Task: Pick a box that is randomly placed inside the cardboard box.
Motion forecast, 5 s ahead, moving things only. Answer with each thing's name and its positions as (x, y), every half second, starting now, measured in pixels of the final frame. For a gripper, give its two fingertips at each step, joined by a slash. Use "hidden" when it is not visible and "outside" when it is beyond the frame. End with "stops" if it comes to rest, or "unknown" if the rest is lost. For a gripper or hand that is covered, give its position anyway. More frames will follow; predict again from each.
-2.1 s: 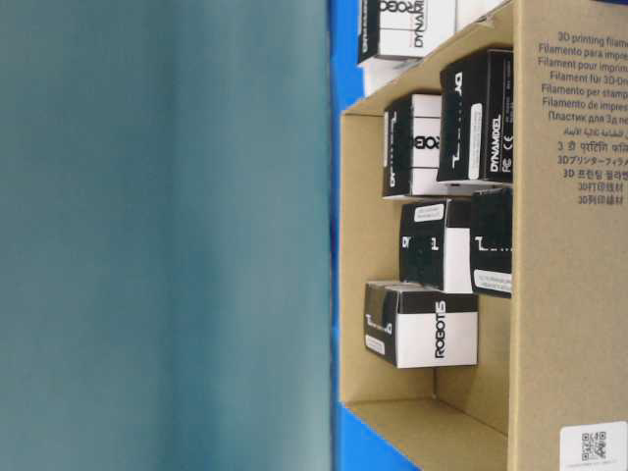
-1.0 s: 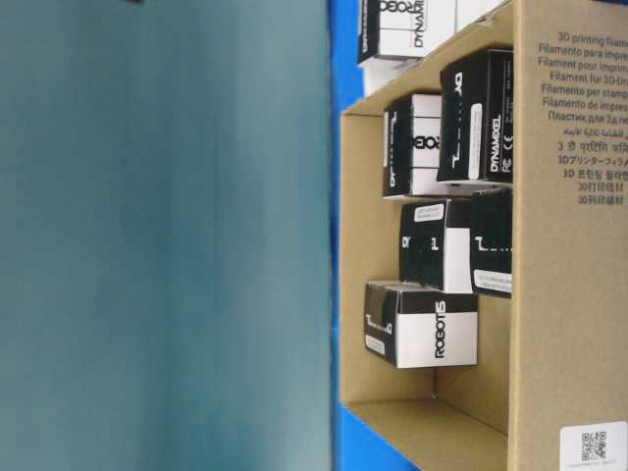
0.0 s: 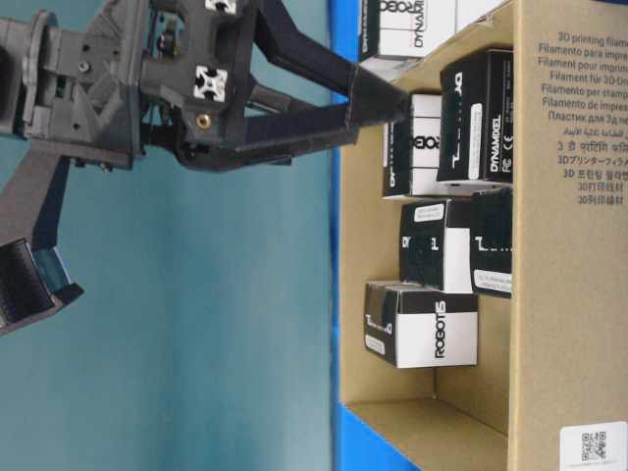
black and white Dynamixel box: (504, 119) (504, 119) (503, 120) (434, 122) (347, 126) (196, 7) hidden hidden hidden hidden hidden
black robot gripper: (408, 105)/(365, 118) (475, 112)/(426, 124) (533, 111)/(482, 122) (471, 115)/(432, 124) (376, 122)/(353, 127) outside outside outside outside outside outside

